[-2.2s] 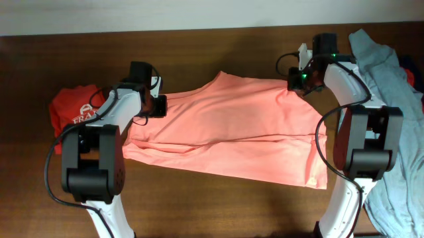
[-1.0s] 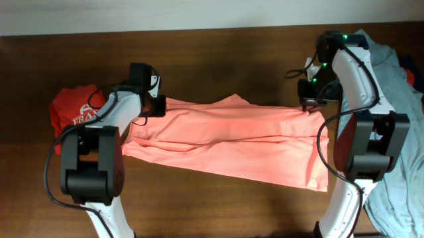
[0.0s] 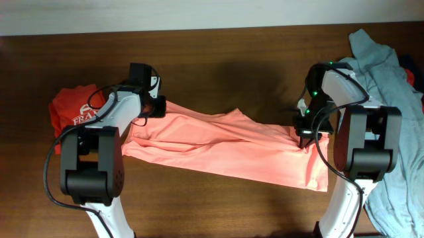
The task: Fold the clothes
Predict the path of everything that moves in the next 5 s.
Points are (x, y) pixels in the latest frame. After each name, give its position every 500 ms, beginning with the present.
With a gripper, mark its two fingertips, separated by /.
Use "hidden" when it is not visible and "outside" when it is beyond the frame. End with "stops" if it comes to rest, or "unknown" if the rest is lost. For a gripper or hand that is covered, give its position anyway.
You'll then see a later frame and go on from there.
robot's left gripper: (152, 111)/(162, 111) (152, 111)/(162, 111) (157, 98)/(175, 99) (203, 90)/(222, 101) (222, 106)/(238, 118) (227, 111)/(238, 119) (236, 110)/(238, 111) (225, 127)/(225, 127) (209, 144)/(209, 144) (203, 140)/(212, 144) (208, 135)/(217, 139)
robot's right gripper: (302, 149)/(302, 149) (300, 151)/(307, 151) (300, 140)/(305, 140) (300, 116)/(321, 118) (300, 116)/(320, 118) (300, 116)/(320, 118) (300, 116)/(320, 118) (300, 116)/(320, 118) (301, 119)/(320, 120) stops

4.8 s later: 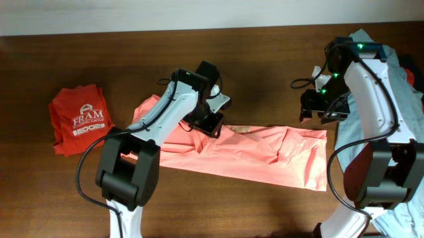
robot's left gripper: (208, 131)/(218, 136) (209, 146)/(209, 146) (195, 135)/(201, 137) (144, 104)/(163, 105) (146, 100)/(161, 101) (146, 105)/(146, 105) (142, 95)/(155, 95) (151, 99)/(155, 99) (140, 100)/(141, 100) (129, 123)/(130, 123) (121, 126)/(128, 126)

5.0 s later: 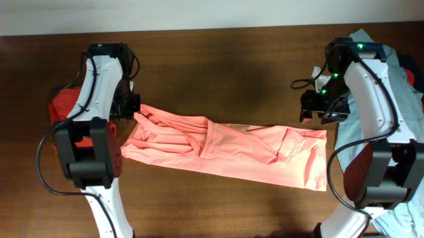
robot's left gripper: (121, 126)/(128, 126) (132, 103)/(145, 102) (142, 106)/(154, 105) (135, 129)/(146, 129) (136, 126)/(146, 126) stops
robot's right gripper: (301, 122)/(321, 123) (301, 122)/(321, 123) (301, 122)/(321, 123) (306, 122)/(328, 125) (304, 141)/(323, 146) (292, 141)/(309, 143) (292, 143)/(304, 145) (303, 150)/(303, 150) (320, 160)/(321, 160) (319, 171)/(327, 174) (321, 151)/(330, 155)

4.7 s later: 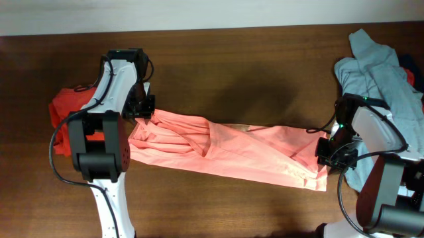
salmon pink t-shirt: (225, 149) (225, 149) (225, 149) (227, 148) (230, 145) (230, 145) (231, 145) (233, 146) (231, 147) (227, 147) (217, 147)
robot's left gripper: (136, 124)/(147, 124) (136, 124)/(147, 124) (136, 125)/(147, 125) (130, 128)/(143, 127) (140, 124)/(158, 121) (144, 121)/(155, 119) (149, 125)/(149, 125) (137, 144)/(137, 144) (133, 155)/(145, 155) (144, 155)/(144, 155) (115, 139)/(115, 139)
robot's right gripper: (319, 170)/(328, 174) (318, 150)/(323, 151) (309, 152)/(313, 153) (310, 141)/(318, 144) (312, 138)/(320, 140) (312, 138)/(320, 140) (312, 138)/(320, 140) (312, 138)/(320, 140) (312, 138)/(320, 140) (311, 138)/(320, 141) (323, 109)/(335, 112)

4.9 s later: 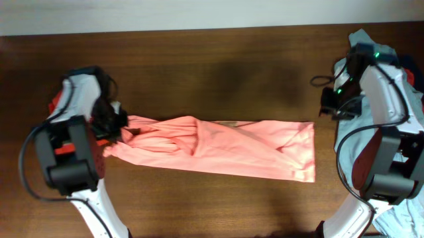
salmon pink t-shirt: (216, 147) (222, 148) (228, 148) (231, 148) (233, 148) (234, 148) (234, 147) (235, 148) stops
robot's left gripper: (123, 144)/(123, 144) (134, 121)/(134, 121) (203, 120)/(203, 120) (224, 125)/(228, 126) (214, 123)/(219, 123) (166, 112)/(173, 112) (172, 134)/(178, 134) (173, 139)/(181, 139) (173, 141)/(181, 141) (172, 144)/(181, 143) (168, 145)/(181, 145)
robot's right gripper: (320, 115)/(332, 118) (324, 108)/(336, 111) (324, 110)/(336, 113) (324, 111)/(336, 114) (321, 112)/(333, 115) (255, 122)/(267, 118) (218, 139)/(231, 133) (233, 143)/(234, 143) (256, 150)/(260, 149) (256, 153)/(265, 151) (288, 137)/(303, 139)

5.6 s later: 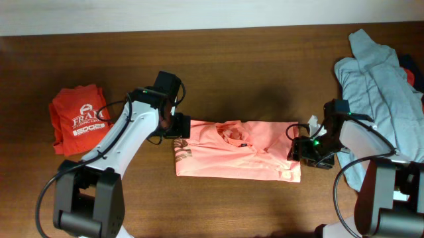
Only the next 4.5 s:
salmon pink t-shirt: (237, 150) (237, 150) (240, 150) (248, 147) (237, 151) (232, 154) (227, 156) (225, 154) stops
robot's left gripper: (154, 133)/(184, 133) (154, 133)/(184, 133) (153, 135)/(183, 135) (151, 135)/(182, 136) (137, 137)/(168, 135) (136, 138)/(167, 135) (136, 138)/(167, 135) (136, 137)/(167, 135) (154, 122)/(181, 124) (198, 121)/(221, 133)
robot's right gripper: (288, 159)/(307, 164) (284, 155)/(300, 160) (296, 157)/(296, 157) (279, 127)/(279, 127) (234, 138)/(234, 138) (216, 158)/(216, 158) (209, 159)/(210, 159) (191, 173)/(202, 163) (245, 129)/(257, 125) (264, 123)/(276, 121)

